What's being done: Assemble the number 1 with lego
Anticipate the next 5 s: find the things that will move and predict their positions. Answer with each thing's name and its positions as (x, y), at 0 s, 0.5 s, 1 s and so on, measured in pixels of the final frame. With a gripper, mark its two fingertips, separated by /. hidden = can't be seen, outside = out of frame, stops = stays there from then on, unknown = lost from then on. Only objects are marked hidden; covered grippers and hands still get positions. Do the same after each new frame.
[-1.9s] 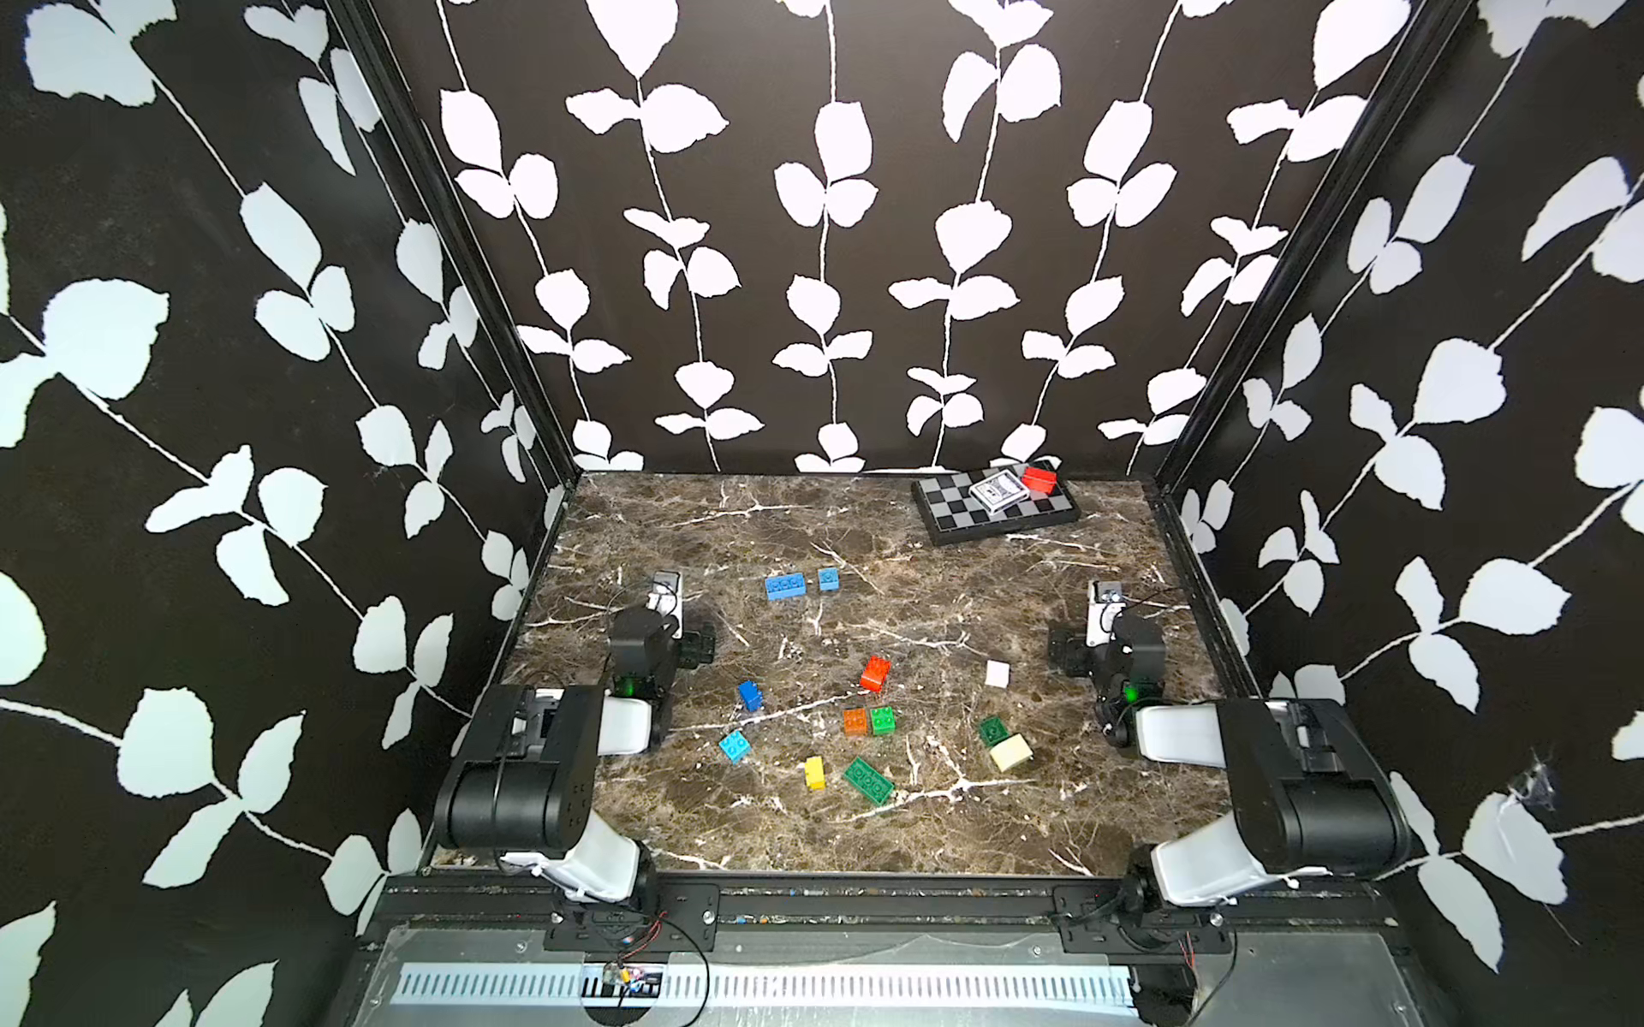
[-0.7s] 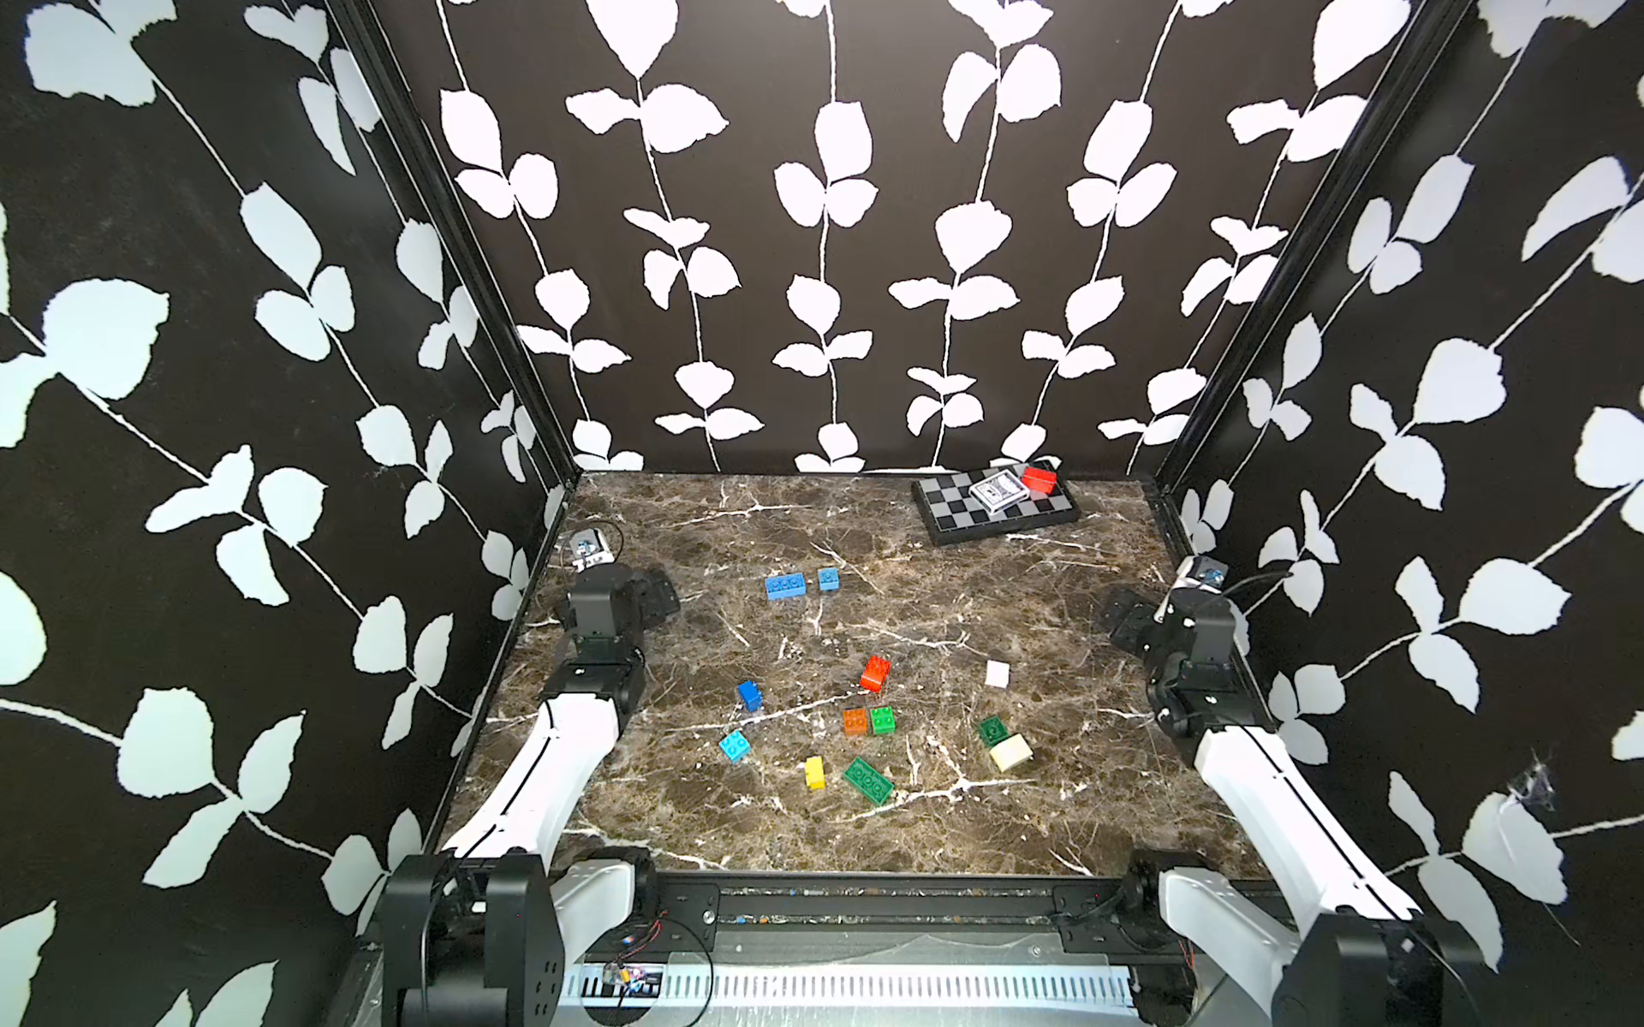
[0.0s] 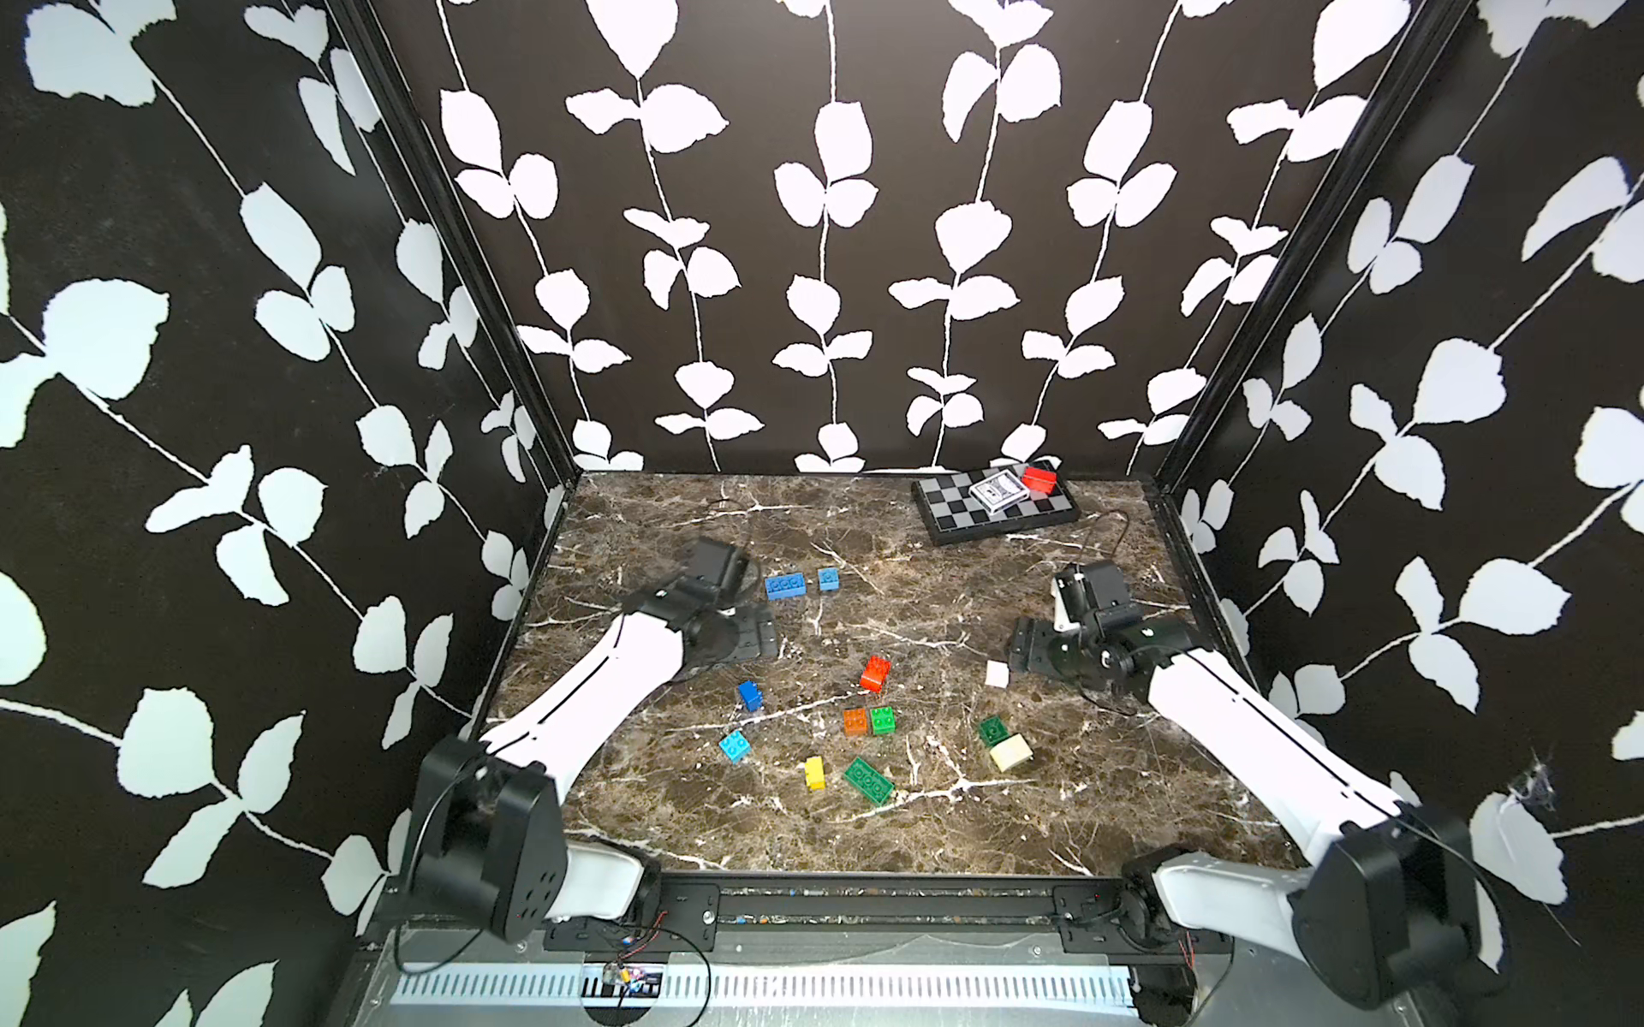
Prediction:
long light-blue lego brick: (786, 585) (786, 585) (786, 585) (786, 585) hidden (786, 585) (800, 558) (866, 531) (893, 522) (907, 519) (914, 516)
robot's left gripper: (706, 651)/(771, 640) (744, 565)/(796, 599) (774, 541)/(798, 585) (785, 560)/(801, 595) (784, 575)/(797, 601) (789, 583)/(796, 596) (798, 570)/(811, 580) (877, 525)/(890, 529) (899, 511)/(905, 515) (916, 511)/(920, 515) (922, 506)/(924, 509)
robot's right gripper: (1007, 648)/(1060, 662) (992, 648)/(1045, 658) (994, 626)/(1048, 634) (1001, 621)/(1056, 630) (1004, 617)/(1059, 627) (1012, 610)/(1068, 622) (978, 607)/(1031, 608) (897, 589)/(933, 573) (911, 572)/(934, 560) (898, 554)/(911, 544) (911, 547)/(923, 537)

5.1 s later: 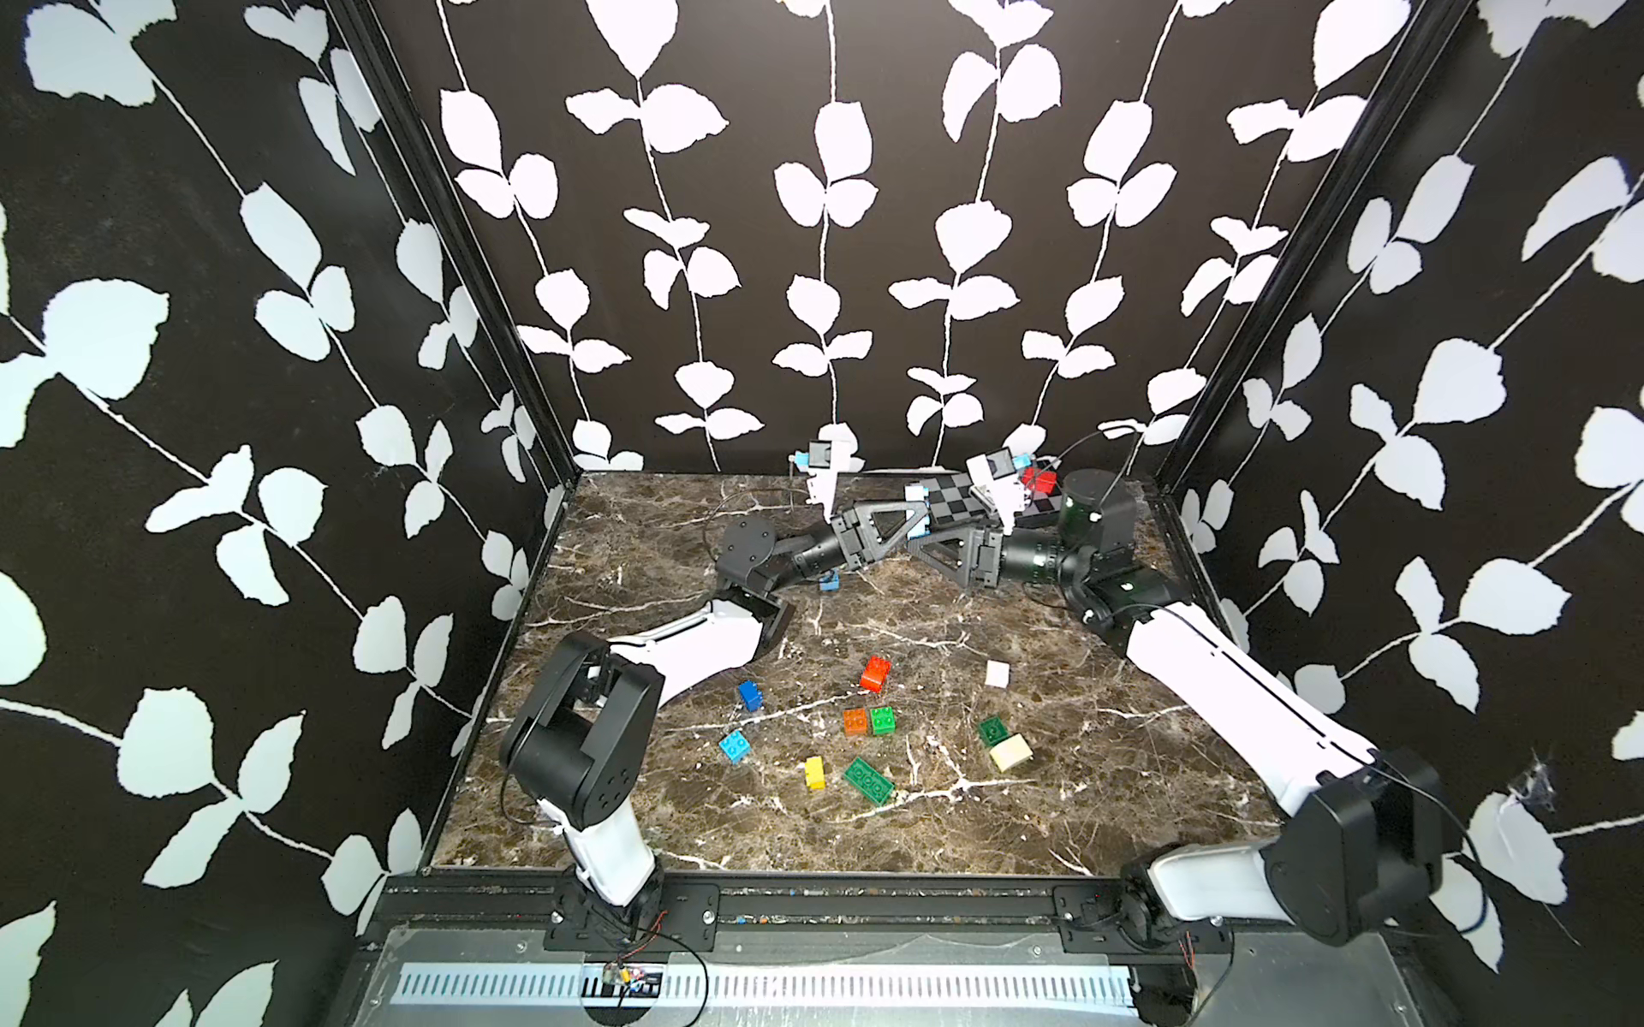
long light-blue lego brick: (915, 516) (917, 513) (916, 512) (927, 545) (942, 620) (934, 681) (926, 743) stops
robot's left gripper: (924, 504)/(926, 508) (929, 505)/(931, 507) (929, 504)/(929, 505) (915, 522)/(926, 529) (771, 555)/(819, 545) (709, 618)/(763, 593) (703, 623)/(760, 599) (707, 627)/(763, 603) (708, 631)/(764, 608) (741, 633)/(796, 620) (731, 669)/(784, 651)
robot's right gripper: (908, 547)/(920, 538) (906, 542)/(911, 537) (907, 536)/(911, 531) (914, 548)/(918, 543) (958, 731)/(959, 708) (970, 776)/(965, 756) (950, 768)/(945, 745) (933, 772)/(929, 735) (926, 768)/(924, 743) (918, 691)/(941, 656) (880, 696)/(920, 678)

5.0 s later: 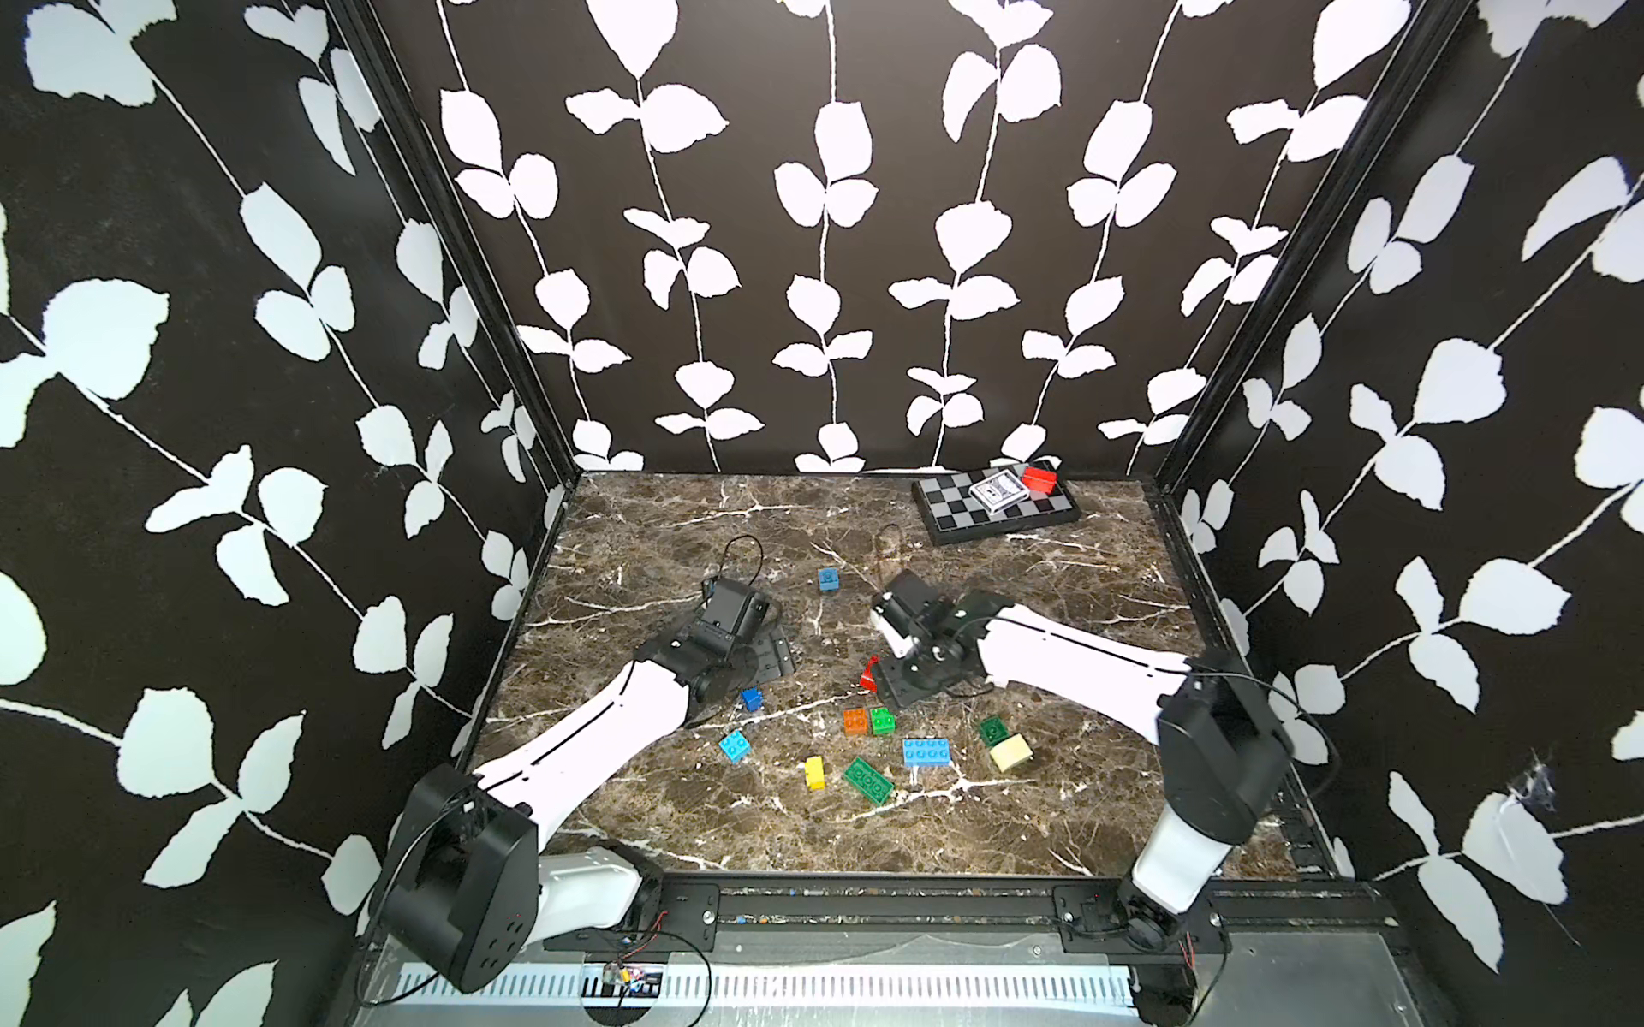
robot's right gripper: (880, 696)/(920, 678) (882, 718)/(913, 703) (874, 736)/(906, 719) (865, 727)/(893, 712) (871, 728)/(895, 715) (884, 712)/(900, 701) (945, 725)/(948, 705) (944, 751)/(939, 731) (926, 751)/(920, 732) stops

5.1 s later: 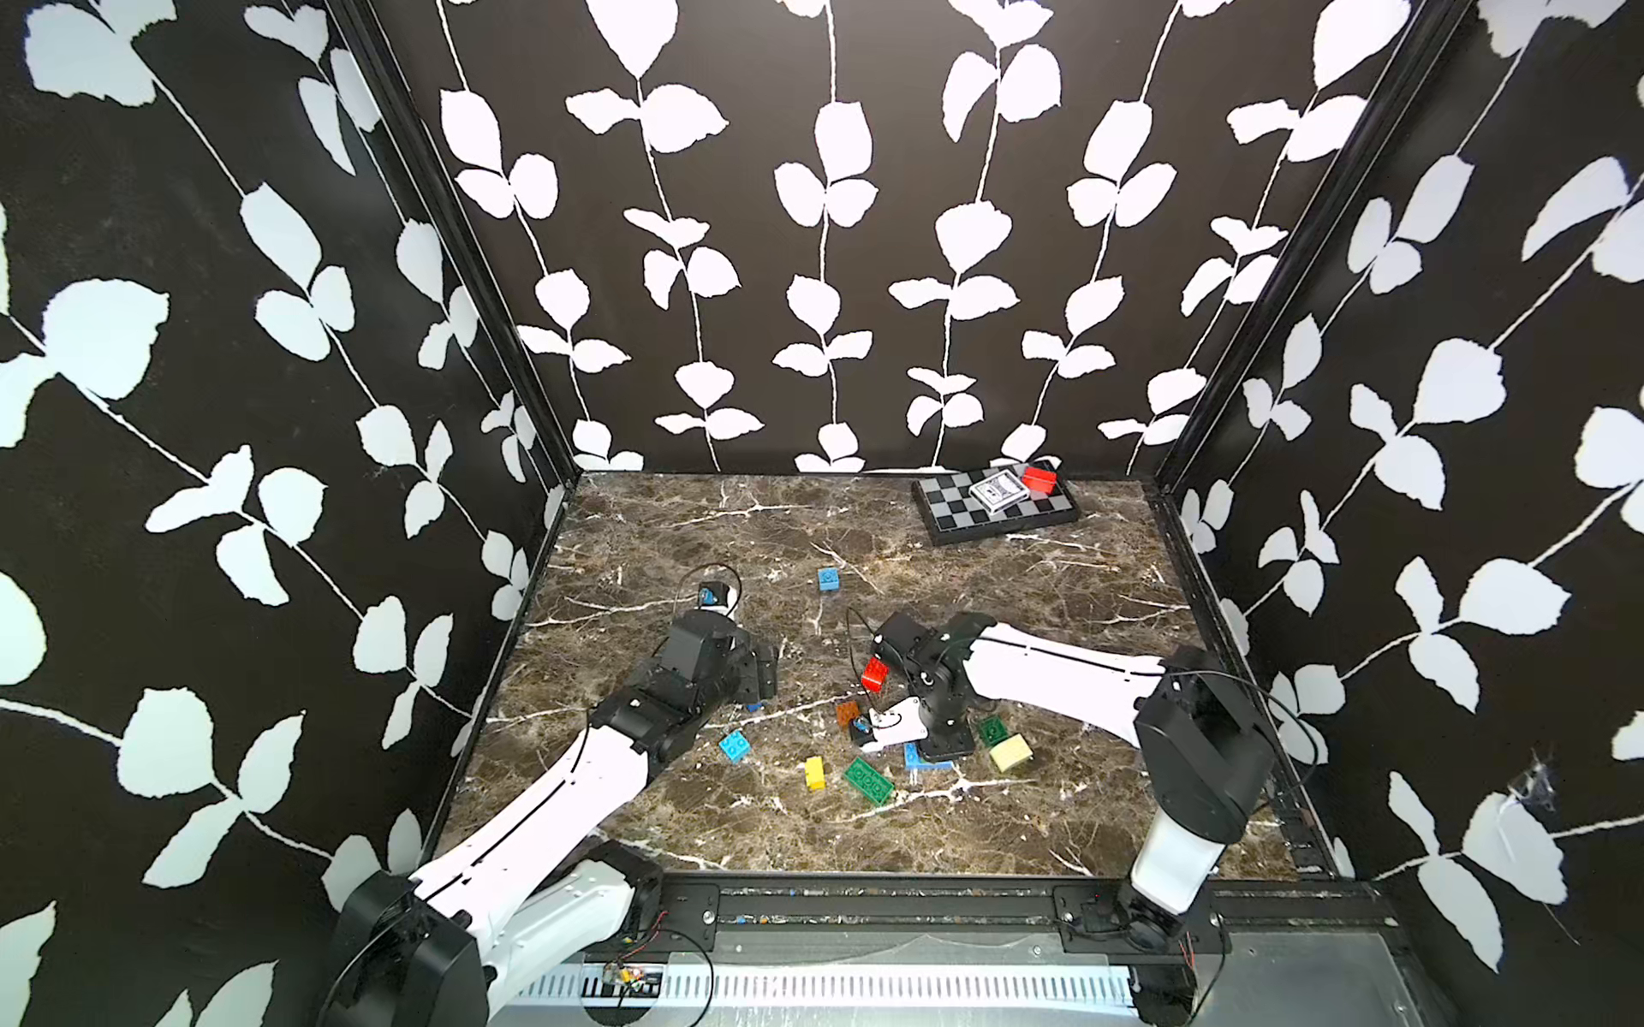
robot's left gripper: (720, 653)/(774, 652) (719, 653)/(773, 652) (718, 653)/(772, 652) (715, 655)/(769, 654) (716, 656)/(771, 655) (763, 672)/(815, 673) (819, 693)/(863, 697) (819, 706)/(860, 709) (824, 706)/(865, 707) (824, 712)/(859, 711) (825, 719)/(851, 717)
robot's right gripper: (935, 760)/(930, 740) (935, 762)/(931, 742) (935, 763)/(931, 743) (927, 768)/(925, 742) (908, 758)/(918, 708) (974, 673)/(1010, 671) (997, 674)/(1038, 677) stops

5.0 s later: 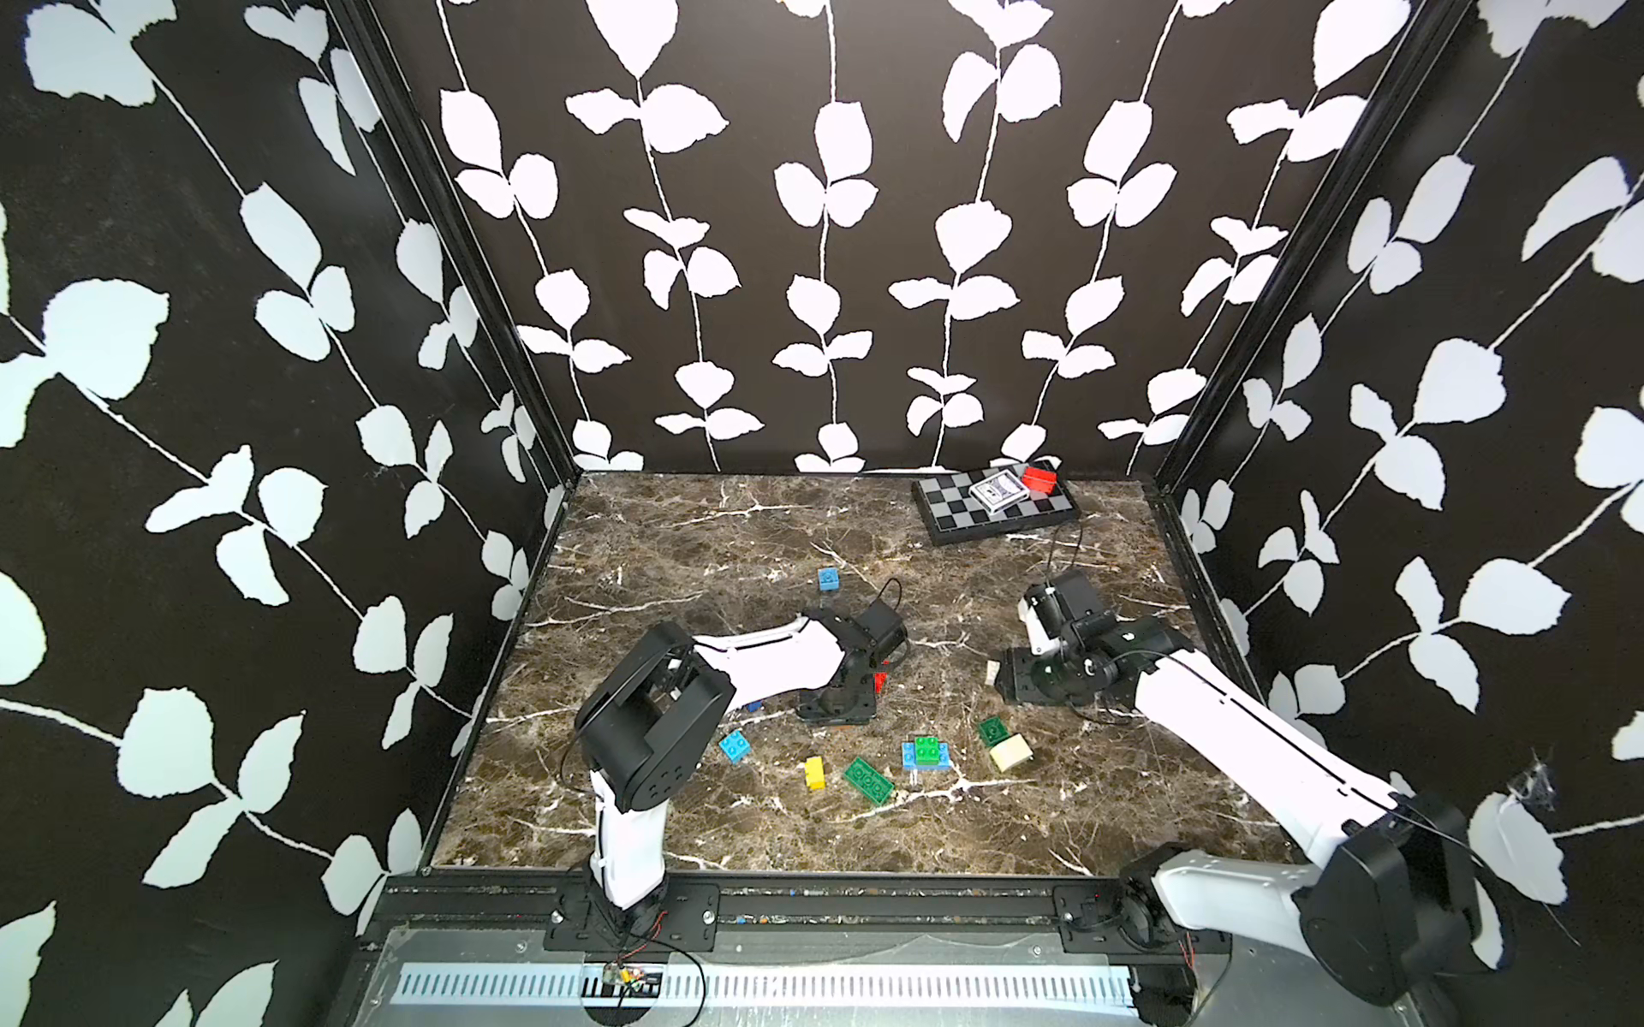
robot's left gripper: (825, 719)/(851, 717) (830, 709)/(850, 711) (896, 691)/(904, 710) (922, 733)/(919, 753) (923, 731)/(923, 751) (927, 735)/(929, 755) (932, 733)/(934, 754) (928, 736)/(930, 756) (927, 738)/(928, 759) (927, 734)/(930, 759) (927, 704)/(941, 749)
robot's right gripper: (999, 684)/(1038, 686) (1001, 686)/(1040, 688) (1029, 669)/(1069, 675) (1048, 676)/(1088, 685) stops

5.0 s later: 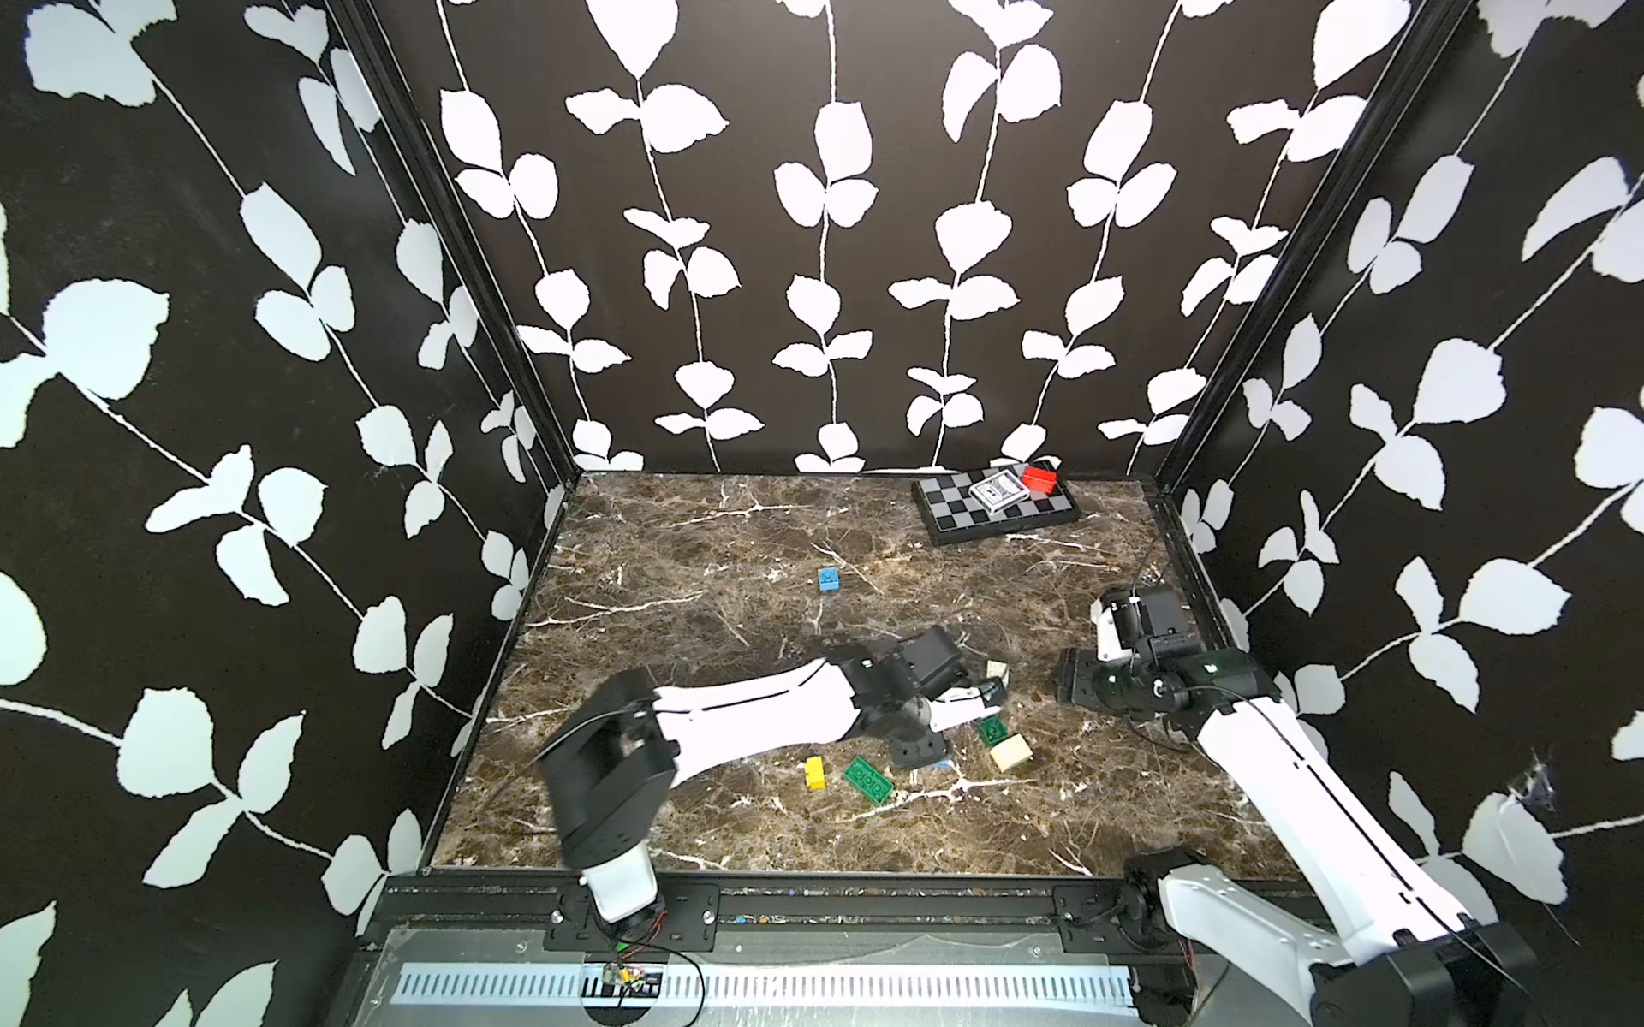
robot's left gripper: (928, 709)/(940, 753) (872, 693)/(902, 716) (842, 680)/(877, 696) (831, 677)/(867, 692) (829, 675)/(865, 689) (827, 674)/(864, 689) (843, 667)/(881, 687) (859, 654)/(897, 677) (846, 645)/(885, 664) (839, 646)/(879, 665) (832, 648)/(873, 666)
robot's right gripper: (1051, 680)/(1094, 691) (966, 735)/(1003, 731) (933, 734)/(969, 727) (922, 739)/(955, 731) (924, 738)/(954, 731) (919, 735)/(956, 726) (985, 695)/(1027, 696) (996, 690)/(1044, 693) (977, 678)/(1017, 678) (979, 671)/(1008, 671) (988, 659)/(1006, 657)

